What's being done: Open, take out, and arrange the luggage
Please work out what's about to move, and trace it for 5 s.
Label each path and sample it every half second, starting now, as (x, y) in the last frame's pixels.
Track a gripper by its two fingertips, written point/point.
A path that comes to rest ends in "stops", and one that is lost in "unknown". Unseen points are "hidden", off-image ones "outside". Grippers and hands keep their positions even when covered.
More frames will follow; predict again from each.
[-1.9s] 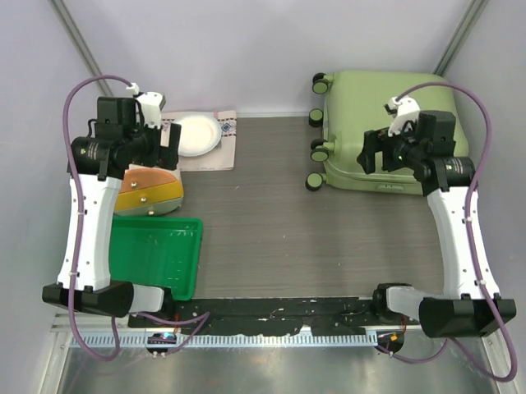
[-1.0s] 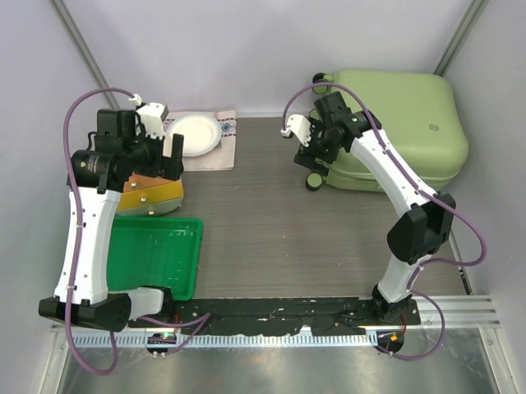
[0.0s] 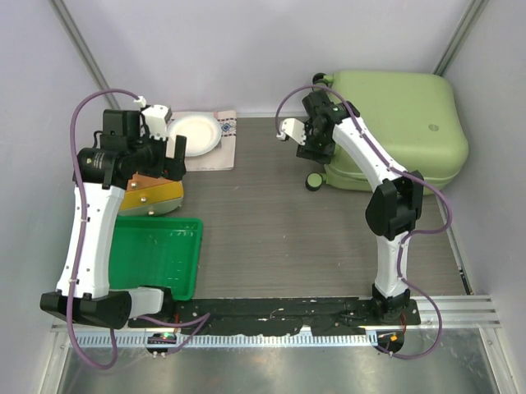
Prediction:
green hard-shell suitcase: (390, 131) (375, 142) (358, 151) (350, 156) (343, 159) (342, 150) (344, 152) (343, 153) (335, 164) stops
robot's left gripper: (153, 163)/(185, 169) (156, 164)/(188, 171) (169, 174)/(198, 177) (243, 194)/(249, 197) (264, 187)/(266, 188) (245, 146)/(255, 146) (242, 151)/(254, 154) (231, 176)/(244, 175) (238, 189)/(250, 186) (254, 188)/(265, 186) (253, 180)/(265, 179)
robot's right gripper: (322, 161)/(325, 146) (313, 166)/(317, 151) (235, 161)/(249, 136) (375, 98)/(405, 93) (442, 154)/(467, 160) (427, 183)/(441, 191) (411, 183)/(420, 190) (405, 189)/(406, 189) (384, 199)/(400, 209) (444, 135)/(459, 141) (400, 139)/(409, 142)

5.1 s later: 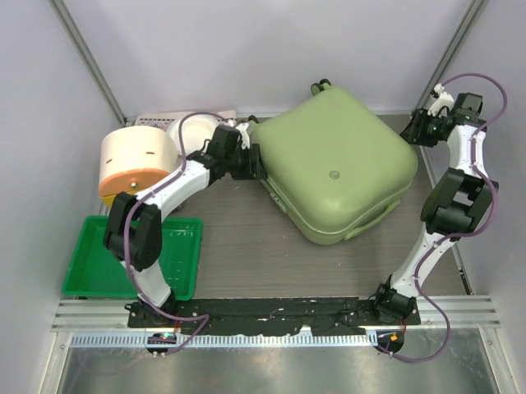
green hard-shell suitcase: (333, 164) (331, 160) (325, 157) (316, 151) stops
robot's left gripper: (254, 176)/(266, 175) (263, 130)/(277, 132) (221, 134)/(237, 136) (229, 184)/(242, 186) (237, 189)/(249, 192) (238, 190)/(251, 193) (238, 189)/(251, 192) (236, 186)/(249, 189) (240, 186)/(253, 192) stops
robot's right gripper: (398, 140)/(407, 142) (393, 194)/(403, 192) (361, 213)/(371, 210) (356, 165)/(368, 162) (380, 195)/(395, 195) (376, 187)/(388, 184) (378, 180)/(382, 180) (395, 173)/(401, 173) (379, 193)/(391, 185) (374, 194)/(382, 187) (375, 181)/(382, 176)

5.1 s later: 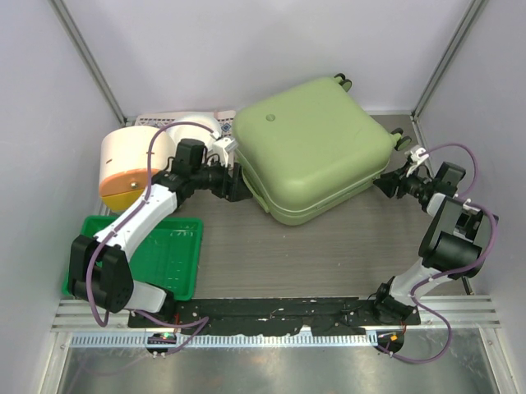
green hard-shell suitcase: (314, 149) (314, 149) (316, 149) (324, 149) (317, 149) (302, 144) (302, 141) (306, 137) (311, 132) stops
robot's left gripper: (239, 188)/(252, 194) (239, 188)/(252, 194) (234, 187)/(248, 191) (232, 175)/(246, 178) (245, 195)/(263, 193) (229, 193)/(245, 186) (236, 180)/(238, 179) (237, 171)/(238, 171) (239, 161)/(241, 160) (238, 155)/(245, 154) (224, 149)/(247, 148)
robot's right gripper: (374, 181)/(381, 176) (375, 180)/(375, 180) (389, 167)/(389, 167) (397, 156)/(397, 156) (389, 161)/(389, 161) (366, 171)/(366, 171) (370, 171)/(370, 171) (372, 163)/(373, 163) (369, 142)/(369, 142) (380, 128)/(387, 125) (378, 141)/(385, 142)

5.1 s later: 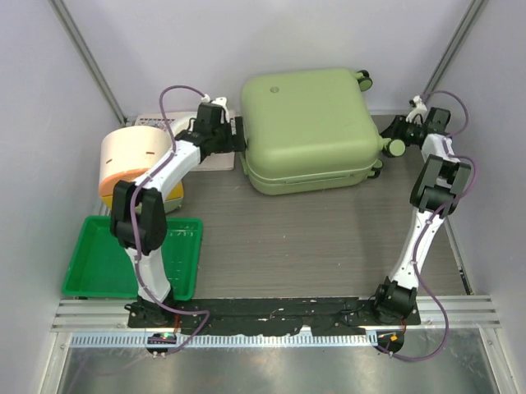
green hard-shell suitcase: (313, 131) (313, 131) (310, 147) (324, 146) stops
robot's left gripper: (224, 147)/(246, 145) (224, 172)/(246, 168) (222, 189)/(242, 184) (236, 159)/(254, 154) (234, 159)/(253, 155) (252, 157)/(267, 163) (318, 170)/(311, 199) (352, 189)/(337, 211) (359, 187)/(345, 207) (363, 192)/(352, 206) (354, 195)/(344, 208)
robot's right gripper: (377, 139)/(384, 140) (364, 158)/(368, 160) (353, 198)/(355, 201) (374, 201)/(380, 204) (362, 200)/(372, 197) (360, 189)/(367, 186) (356, 189)/(357, 189) (357, 189)/(357, 189) (357, 189)/(357, 189) (358, 189)/(358, 189) (375, 181)/(375, 181)

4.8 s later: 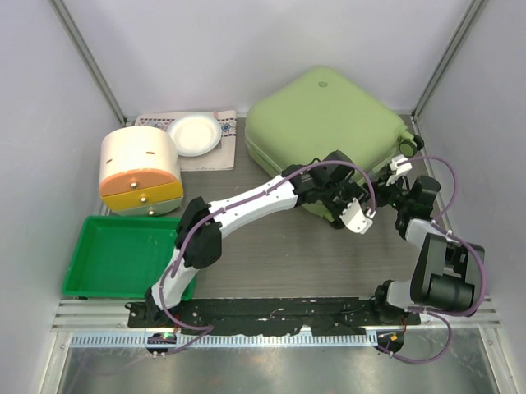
green hard-shell suitcase: (328, 144) (326, 145) (322, 142) (319, 140) (317, 140) (317, 140) (320, 142) (329, 145) (337, 149) (335, 149) (322, 146)
robot's left gripper: (358, 193)/(348, 206) (343, 197)/(332, 210) (332, 188)/(320, 200) (328, 190)/(317, 201) (319, 191)/(307, 205) (293, 176)/(287, 209) (226, 162)/(249, 171) (217, 154)/(243, 152) (248, 123)/(264, 127) (252, 113)/(273, 121) (230, 148)/(250, 161)
robot's right gripper: (367, 184)/(367, 184) (393, 171)/(394, 171) (393, 156)/(393, 156) (388, 141)/(389, 141) (392, 133)/(400, 130) (396, 160)/(404, 161) (378, 169)/(383, 170) (366, 211)/(369, 211) (401, 205)/(406, 203) (392, 190)/(398, 184) (342, 197)/(347, 187)

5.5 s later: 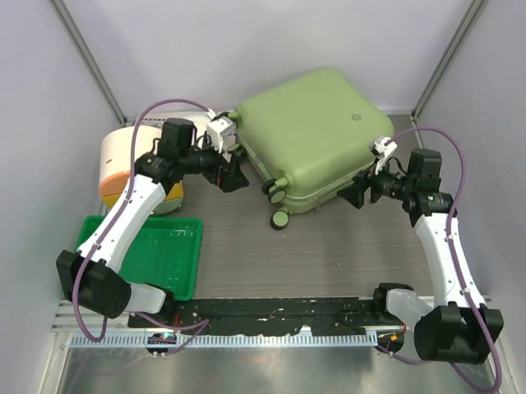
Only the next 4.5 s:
green hard-shell suitcase: (311, 143) (311, 143) (311, 143) (311, 143) (312, 143) (313, 143) (313, 143) (312, 149) (307, 140) (304, 134)
robot's left gripper: (231, 167)/(249, 182) (231, 163)/(249, 179) (233, 164)/(250, 180) (235, 165)/(252, 182) (262, 183)/(278, 204) (279, 187)/(293, 204) (282, 188)/(292, 198) (266, 188)/(274, 199) (254, 176)/(261, 188) (254, 166)/(262, 177)
robot's right gripper: (339, 192)/(353, 179) (320, 214)/(330, 210) (312, 209)/(320, 205) (312, 204)/(313, 203) (320, 204)/(320, 204) (321, 204)/(321, 204) (324, 203)/(324, 203) (359, 191)/(359, 191) (385, 170)/(385, 170) (383, 144)/(383, 144)

